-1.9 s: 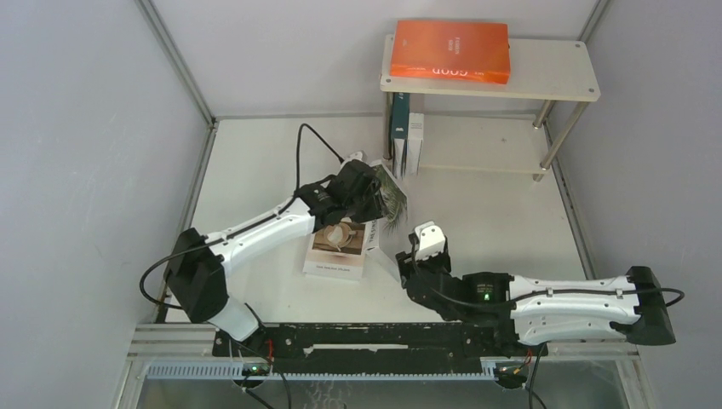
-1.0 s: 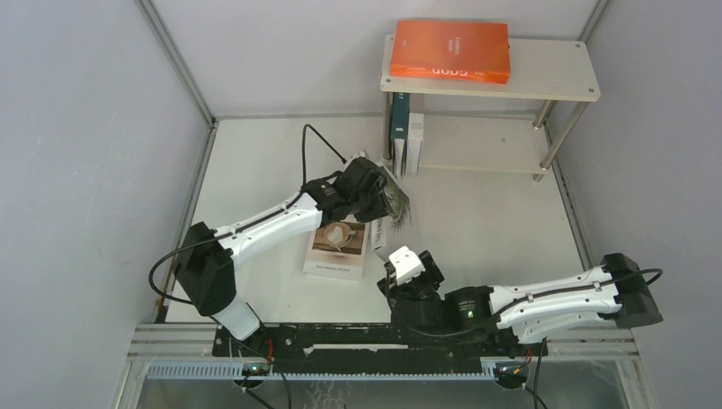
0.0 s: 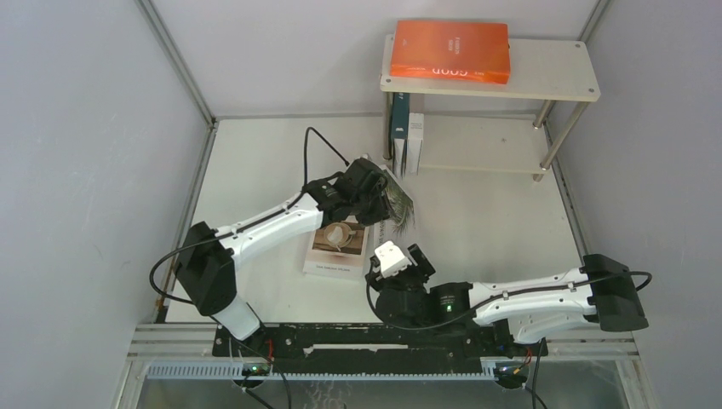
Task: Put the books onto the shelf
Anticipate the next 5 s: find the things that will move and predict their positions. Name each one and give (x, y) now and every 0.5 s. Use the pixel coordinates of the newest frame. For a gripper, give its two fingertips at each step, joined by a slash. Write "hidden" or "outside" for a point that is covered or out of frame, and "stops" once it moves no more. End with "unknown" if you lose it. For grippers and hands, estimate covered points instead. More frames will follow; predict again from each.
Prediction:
white book with palm leaf cover: (393, 216) (394, 216) (394, 215) (393, 215) (394, 216) (397, 217) (403, 219) (414, 219) (430, 216) (436, 210) (452, 193)
robot's left gripper: (384, 220)/(395, 216) (385, 221)/(396, 217) (386, 220)/(396, 216) (384, 219)/(400, 213) (382, 219)/(401, 212) (382, 212)/(403, 203) (375, 204)/(396, 194) (360, 198)/(380, 187) (354, 198)/(374, 186) (348, 196)/(368, 184) (346, 195)/(365, 182)
robot's right gripper: (385, 265)/(411, 249) (385, 259)/(408, 245) (389, 257)/(404, 249) (400, 255)/(410, 250) (406, 255)/(413, 250) (412, 257)/(419, 253) (420, 261)/(427, 258) (431, 262)/(438, 259) (441, 260)/(448, 257) (446, 254)/(453, 253) (461, 237)/(468, 236)

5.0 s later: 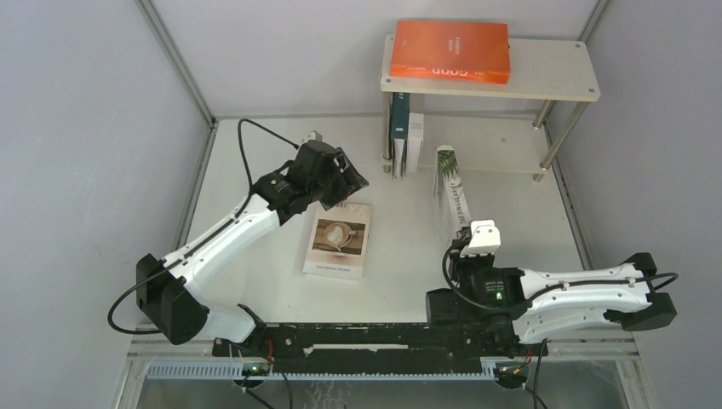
white book with palm leaf cover: (451, 194) (458, 181) (447, 162) (451, 149) (450, 136) (436, 130) stops
robot's left gripper: (346, 195)/(365, 182) (349, 196)/(369, 183) (349, 195)/(367, 182) (349, 196)/(368, 183) (347, 197)/(366, 184) (339, 203)/(357, 190) (333, 204)/(351, 191) (332, 204)/(350, 190) (328, 205)/(348, 190) (309, 226)/(330, 209) (296, 251)/(317, 234)
robot's right gripper: (458, 239)/(466, 238) (463, 224)/(471, 224) (453, 203)/(460, 203) (456, 189)/(464, 188) (453, 169)/(460, 169) (438, 161)/(443, 160) (434, 149)/(444, 148) (426, 143)/(444, 142) (427, 140)/(450, 140) (421, 164)/(449, 163) (384, 219)/(410, 215)

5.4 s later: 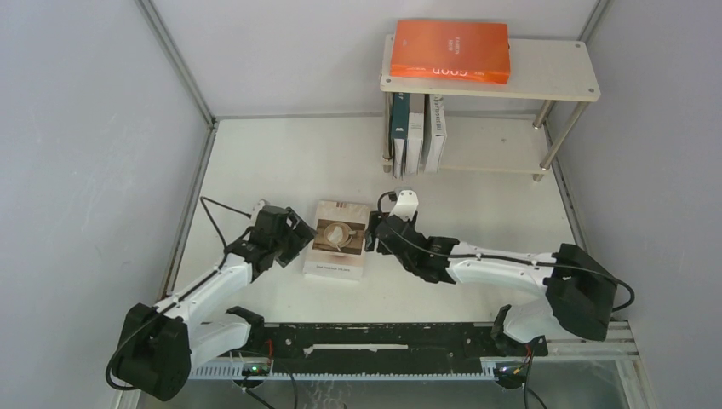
robot's left gripper: (297, 251)/(315, 233) (301, 245)/(317, 227) (305, 244)/(321, 228) (306, 244)/(322, 228) (306, 245)/(321, 229) (304, 248)/(321, 230) (313, 253)/(329, 235) (317, 253)/(331, 236) (319, 257)/(333, 240) stops
robot's right gripper: (368, 231)/(391, 230) (358, 234)/(376, 236) (356, 236)/(371, 239) (355, 237)/(364, 239) (360, 235)/(361, 235) (359, 229)/(360, 229) (361, 229)/(361, 229) (370, 237)/(385, 242) (365, 254)/(379, 259) (366, 258)/(373, 261) (372, 254)/(372, 254)

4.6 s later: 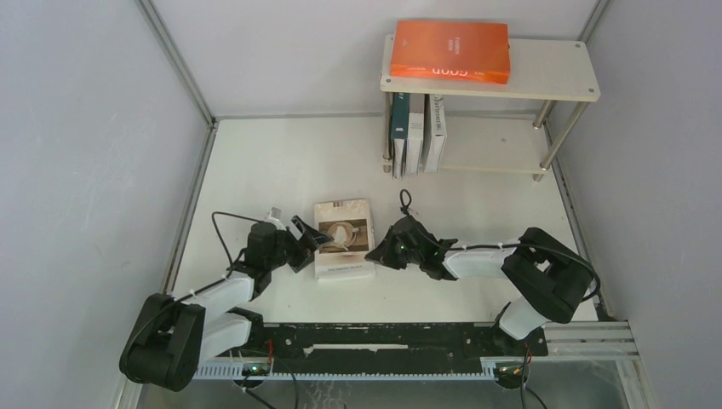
book with coffee cup cover: (344, 240) (344, 240) (351, 237) (349, 236) (349, 239) (350, 242) (355, 225) (353, 220) (355, 221) (359, 220) (361, 219)
robot's left gripper: (318, 255)/(333, 238) (323, 259)/(337, 243) (331, 258)/(342, 241) (340, 246)/(346, 232) (340, 246)/(342, 239) (340, 250)/(344, 242) (347, 232)/(353, 223) (347, 226)/(354, 217) (346, 230)/(354, 221) (349, 229)/(357, 220) (351, 227)/(359, 218)
robot's right gripper: (369, 258)/(370, 259) (374, 253)/(374, 253) (380, 249)/(380, 249) (382, 248)/(382, 248) (381, 244)/(385, 249) (388, 243)/(398, 247) (375, 252)/(397, 239) (366, 267)/(389, 242) (354, 266)/(375, 240) (348, 271)/(369, 243) (350, 262)/(371, 235)

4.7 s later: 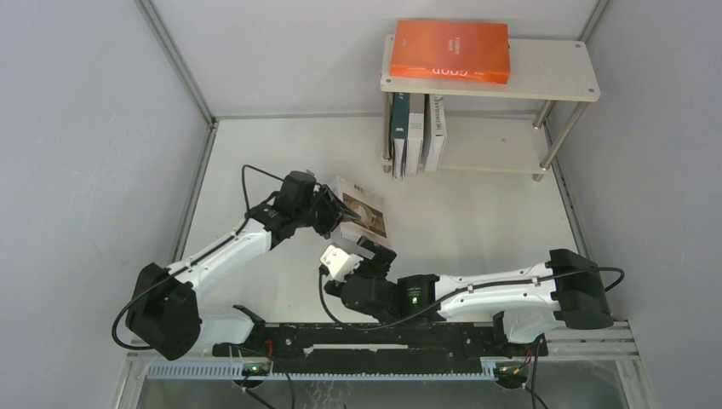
book with coffee cup cover: (361, 218) (360, 219) (359, 221) (360, 223) (364, 225) (388, 225) (427, 223) (461, 215) (479, 193) (478, 166) (475, 153)
robot's left gripper: (350, 227)/(359, 218) (350, 229)/(359, 220) (349, 229)/(358, 220) (346, 230)/(361, 215) (338, 223)/(353, 206) (329, 217)/(343, 199) (325, 214)/(339, 196) stops
robot's right gripper: (349, 268)/(370, 240) (351, 257)/(372, 231) (354, 250)/(363, 239) (356, 250)/(365, 238) (360, 251)/(369, 240) (380, 255)/(392, 245) (424, 256)/(439, 250) (457, 242)/(473, 240) (473, 214)/(489, 214) (468, 189)/(484, 188) (469, 175)/(484, 174)

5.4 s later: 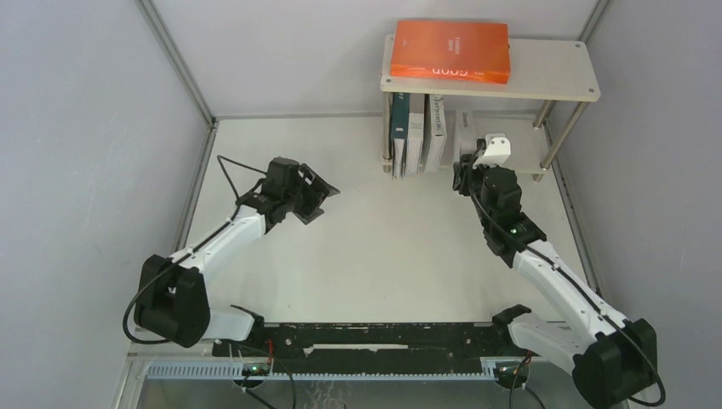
book with coffee cup cover: (466, 145) (465, 136) (462, 134) (460, 133) (453, 131) (447, 131) stops
robot's left gripper: (323, 210)/(337, 191) (322, 203)/(336, 184) (325, 199)/(339, 181) (328, 194)/(341, 176) (332, 190)/(343, 171) (335, 184)/(345, 165) (336, 183)/(346, 165) (339, 185)/(350, 167) (335, 196)/(349, 178) (309, 201)/(331, 186) (281, 196)/(312, 185)
robot's right gripper: (459, 163)/(473, 163) (458, 150)/(471, 150) (451, 155)/(463, 155) (451, 149)/(464, 149) (445, 150)/(457, 148) (437, 156)/(457, 151) (438, 158)/(464, 155) (440, 164)/(466, 161) (442, 178)/(471, 176) (454, 202)/(486, 206) (468, 198)/(502, 205)

